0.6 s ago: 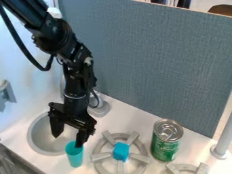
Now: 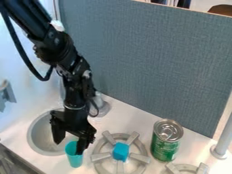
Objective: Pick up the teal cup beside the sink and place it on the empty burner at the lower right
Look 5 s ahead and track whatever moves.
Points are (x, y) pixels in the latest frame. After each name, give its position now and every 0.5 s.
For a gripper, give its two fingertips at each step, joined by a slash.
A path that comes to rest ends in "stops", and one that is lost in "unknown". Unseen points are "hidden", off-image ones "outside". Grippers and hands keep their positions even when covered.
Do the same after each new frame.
teal cup: (75, 154) (75, 154) (75, 154) (75, 154) (75, 154) (76, 154) (87, 158) (122, 170) (160, 173) (190, 173) (196, 173)
black robot gripper: (58, 144)/(79, 155) (62, 146)/(83, 157) (66, 149)/(87, 158) (70, 151)/(88, 160) (73, 153)/(87, 161) (77, 156)/(84, 162) (90, 162)/(94, 166) outside outside outside outside

